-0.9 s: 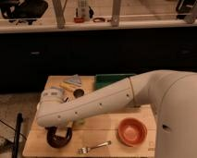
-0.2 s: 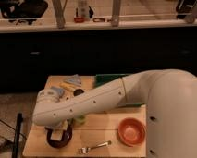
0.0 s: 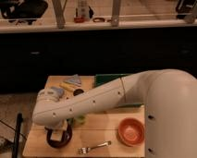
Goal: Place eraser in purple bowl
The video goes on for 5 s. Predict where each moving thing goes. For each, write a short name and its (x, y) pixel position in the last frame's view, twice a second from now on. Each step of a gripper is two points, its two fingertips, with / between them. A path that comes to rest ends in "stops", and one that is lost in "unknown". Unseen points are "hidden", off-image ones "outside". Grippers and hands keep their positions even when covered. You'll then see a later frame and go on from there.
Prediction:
rectangular eraser: (58, 130) (57, 131) (56, 132) (58, 133) (60, 134) stops
robot's right gripper: (58, 130)/(56, 130) (61, 133)/(51, 132) (67, 134)/(43, 132) (67, 134)/(42, 132) (67, 133)/(42, 132) (68, 133)/(43, 131) (69, 132)/(43, 130) stops

